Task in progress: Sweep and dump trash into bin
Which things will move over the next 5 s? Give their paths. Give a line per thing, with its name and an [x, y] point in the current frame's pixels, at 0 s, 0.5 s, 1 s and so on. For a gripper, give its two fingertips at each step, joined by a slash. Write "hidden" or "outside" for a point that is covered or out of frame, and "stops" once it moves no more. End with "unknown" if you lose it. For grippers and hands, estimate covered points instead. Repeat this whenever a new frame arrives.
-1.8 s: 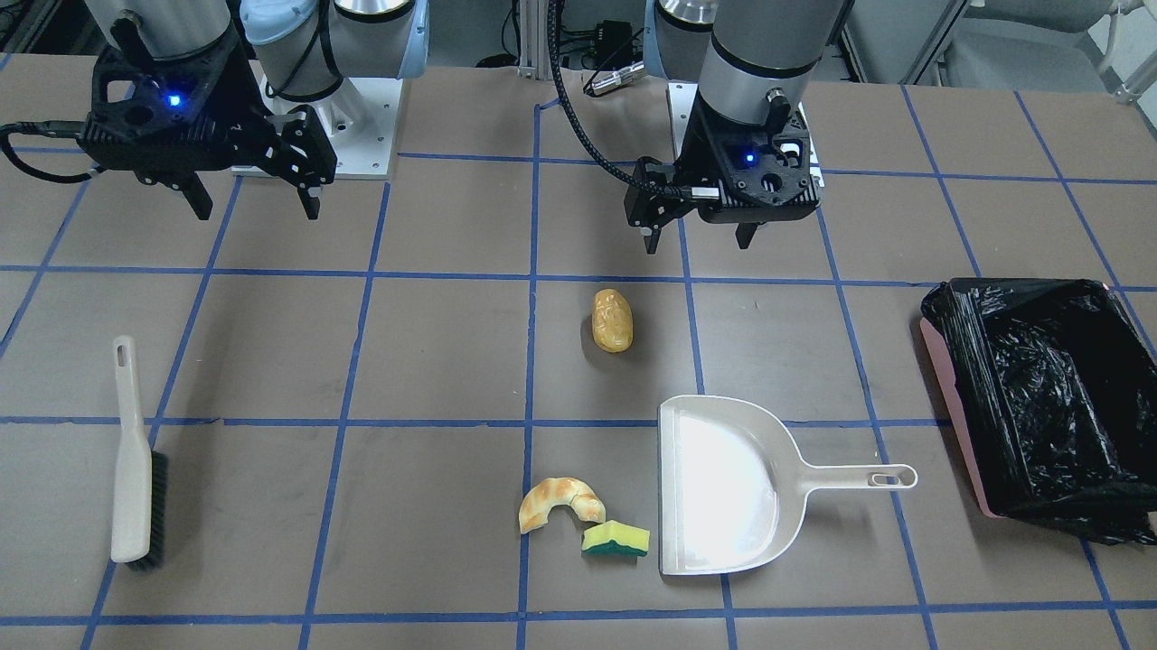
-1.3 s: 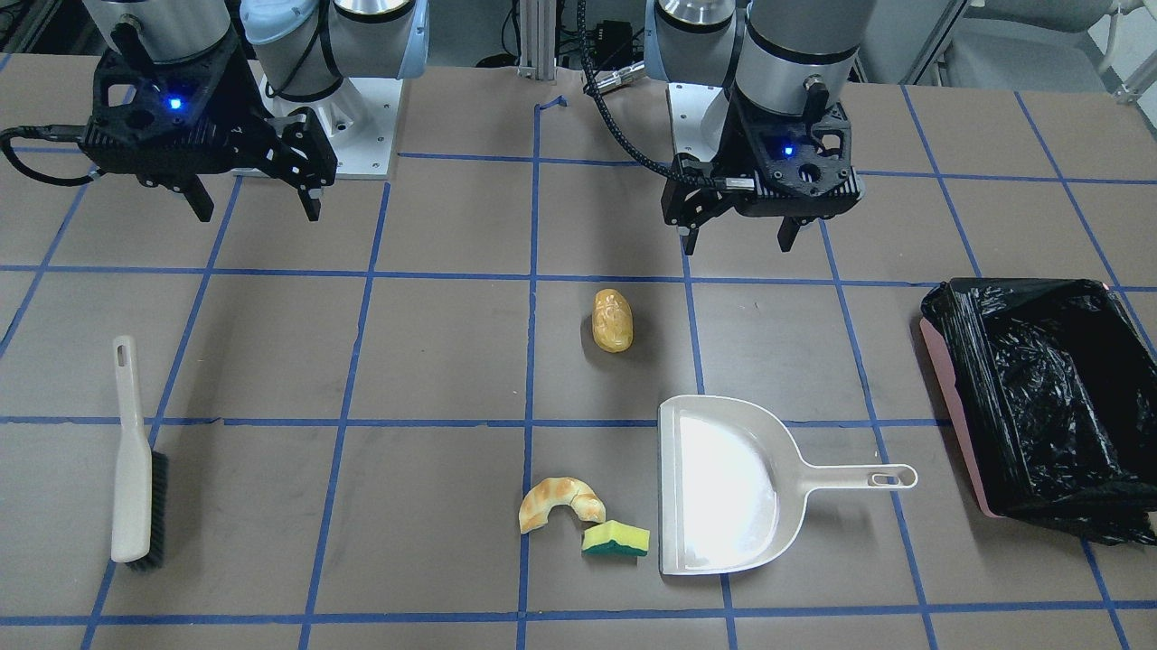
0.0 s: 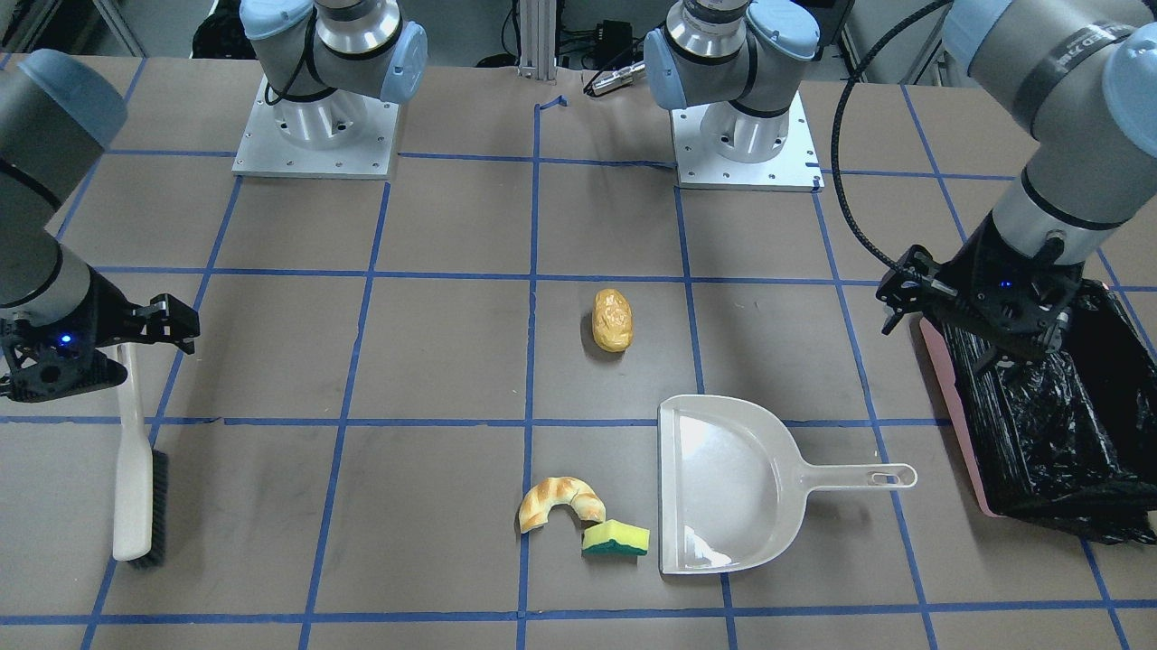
white hand brush: [136, 466] [138, 464] [140, 463] [185, 465] [276, 472] [379, 470] [483, 466] [570, 469] [653, 472] [660, 461] [583, 387]
white dustpan: [748, 484] [748, 484] [748, 484] [748, 484] [748, 484] [747, 488] [744, 493] [740, 491] [737, 488] [735, 476] [736, 427]
curved croissant: [560, 502] [560, 502] [560, 502] [560, 502] [560, 502] [560, 502] [560, 502] [623, 500] [699, 497] [726, 486] [725, 439]
yellow-green sponge: [616, 538] [616, 538] [616, 538] [616, 538] [616, 538] [616, 538] [616, 538] [663, 538] [719, 538] [739, 526] [738, 475]
robot's left gripper: [975, 396]/[895, 350] [937, 471]/[890, 403] [922, 515]/[888, 444] [881, 522]/[860, 453] [865, 517]/[848, 452] [854, 501]/[846, 469] [849, 497]/[842, 472] [840, 496]/[835, 471] [839, 496]/[833, 471] [839, 476]/[833, 452] [842, 423]/[837, 400]
robot's right gripper: [177, 359]/[99, 378] [162, 362]/[95, 380] [143, 366]/[117, 373] [146, 361]/[124, 366] [287, 355]/[265, 356] [407, 357]/[386, 358] [498, 355]/[478, 355] [601, 365]/[583, 364] [687, 369]/[668, 369] [657, 340]/[638, 339] [576, 260]/[556, 257]

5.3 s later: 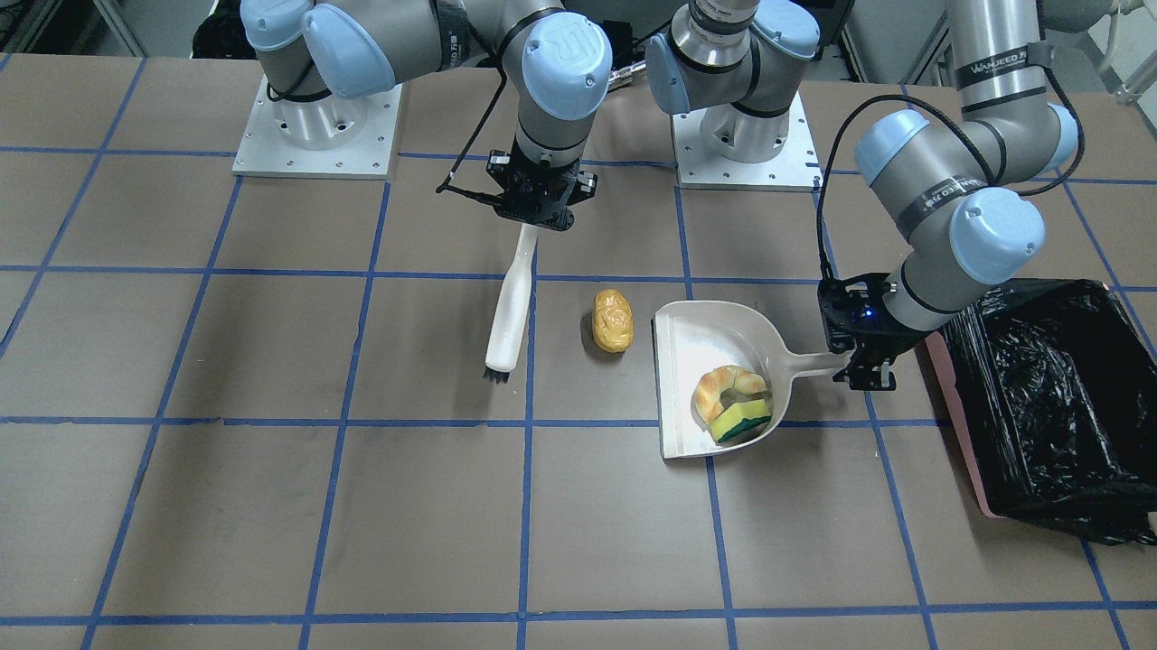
white hand brush: [512, 302] [554, 287] [597, 273] [610, 284] [614, 303] [591, 327] [481, 368] [348, 413] [216, 457] [145, 476] [115, 477]
white dustpan: [738, 376] [734, 363] [731, 350] [735, 349] [740, 353] [751, 357] [787, 361] [897, 344] [1008, 326] [1078, 306] [1121, 283]
yellow-brown potato: [613, 320] [622, 321] [631, 323] [653, 329] [681, 337] [708, 345] [746, 348] [860, 331] [974, 314] [1047, 299] [1092, 285]
curved croissant: [727, 388] [722, 375] [717, 362] [724, 364] [734, 369] [749, 375] [789, 375] [905, 359] [1020, 342] [1095, 321] [1142, 296]
yellow-green sponge: [739, 421] [736, 406] [733, 392] [741, 390] [752, 393] [769, 397] [813, 398] [934, 374] [1055, 349] hidden hidden
robot's left gripper: [834, 380]/[830, 359] [821, 345]/[817, 325] [822, 344]/[817, 324] [823, 345]/[817, 325] [829, 347]/[823, 326] [843, 350]/[836, 330] [878, 347]/[868, 327] [986, 317]/[970, 296] [1126, 259]/[1104, 241] outside outside
robot's right gripper: [545, 207]/[528, 203] [579, 152]/[563, 148] [618, 172]/[602, 169] [675, 216]/[658, 213] [681, 224]/[663, 222] [626, 224]/[608, 221] [521, 253]/[501, 249] [340, 318]/[318, 317] [201, 359]/[180, 360] [151, 372]/[130, 374] [147, 372]/[126, 372]

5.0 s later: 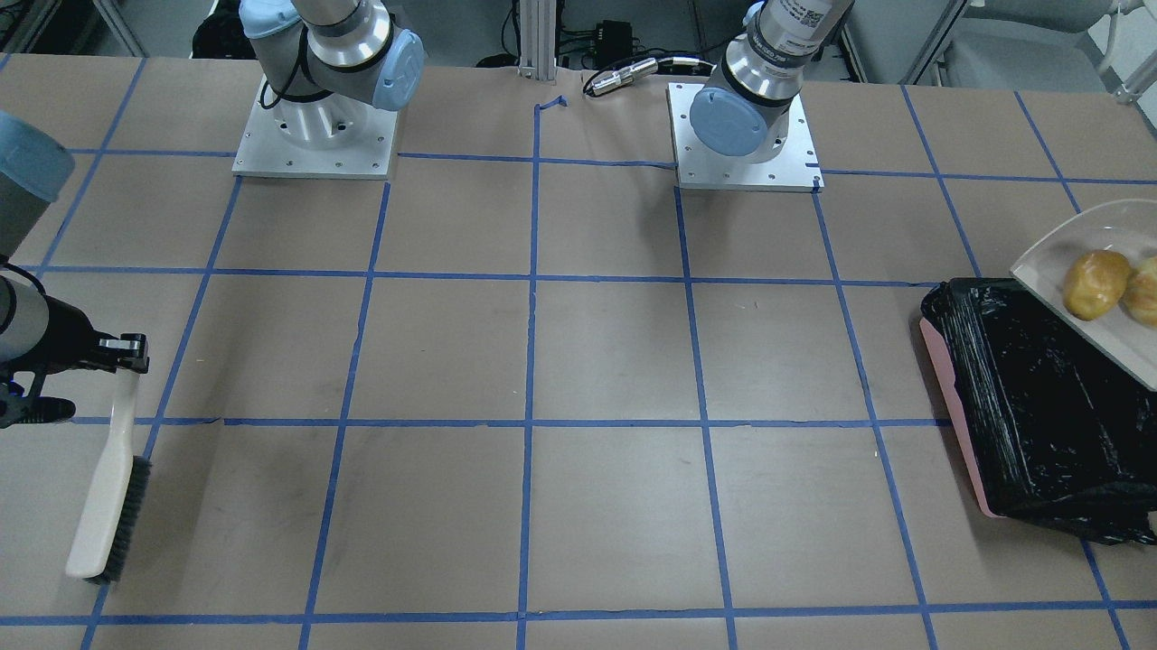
white dustpan: [1124, 282] [1124, 288] [1126, 289] [1140, 286] [1108, 310] [1047, 349] [870, 420] [811, 459] [762, 492] [764, 499] [753, 505]
yellow-brown potato: [1096, 283] [1010, 361] [1001, 370] [1001, 370] hidden hidden [1001, 370] hidden hidden hidden hidden
curved croissant: [1146, 294] [1096, 347] [1047, 357] [1038, 356] hidden hidden hidden hidden hidden hidden hidden
yellow-green sponge: hidden [1143, 350] [1100, 381] [1090, 394] hidden hidden [1090, 395] hidden hidden hidden hidden
robot's left gripper: outside outside outside outside outside outside/[1146, 328] [1001, 437]/[993, 411] [908, 496]/[902, 470] [874, 509]/[869, 483] [876, 512]/[870, 486] [858, 517]/[852, 491]
robot's right gripper: [146, 371]/[126, 372] [145, 371]/[124, 372] [147, 379]/[118, 379] [158, 377]/[84, 377] [134, 321]/[48, 321] [200, 257]/[110, 250] [234, 223]/[141, 216] [281, 216]/[194, 205] [314, 207]/[223, 196] [304, 208]/[210, 196] [302, 209]/[207, 199]

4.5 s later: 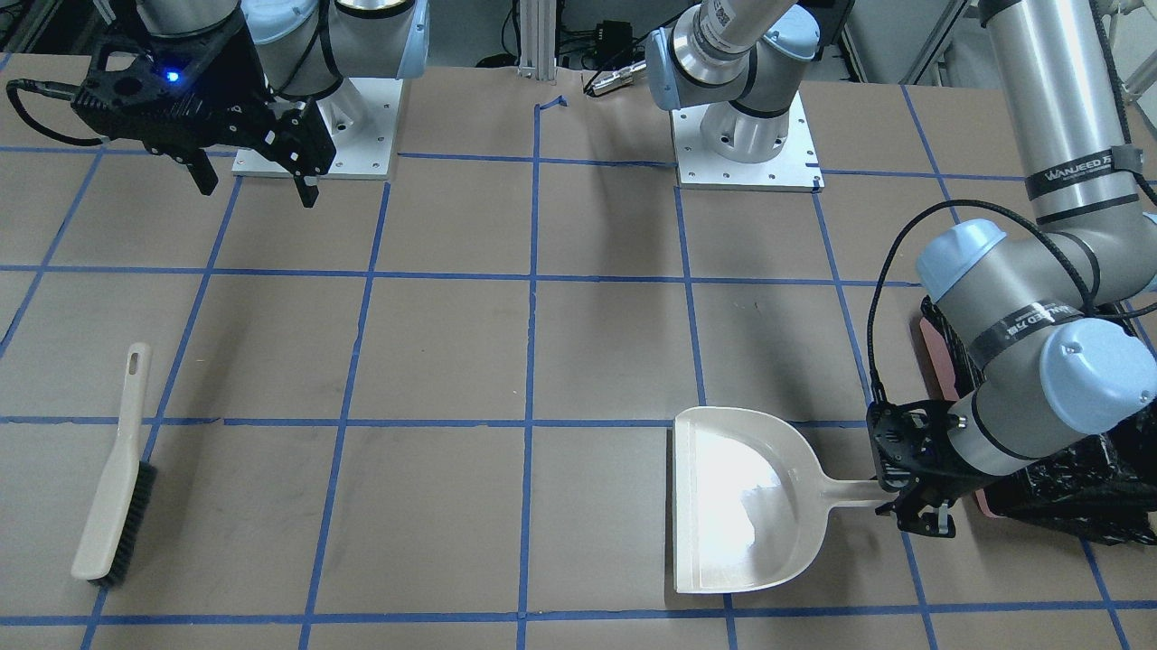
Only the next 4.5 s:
white dustpan: [765, 498] [753, 505] [746, 508] stops
robot's left gripper: [876, 512]/[871, 486] [859, 517]/[853, 491] [845, 515]/[839, 490] [853, 524]/[835, 462] [859, 503]/[826, 429] [869, 413]/[818, 344] [883, 335]/[811, 282] [862, 279]/[778, 253] [829, 238]/[741, 228] [820, 234]/[731, 222]

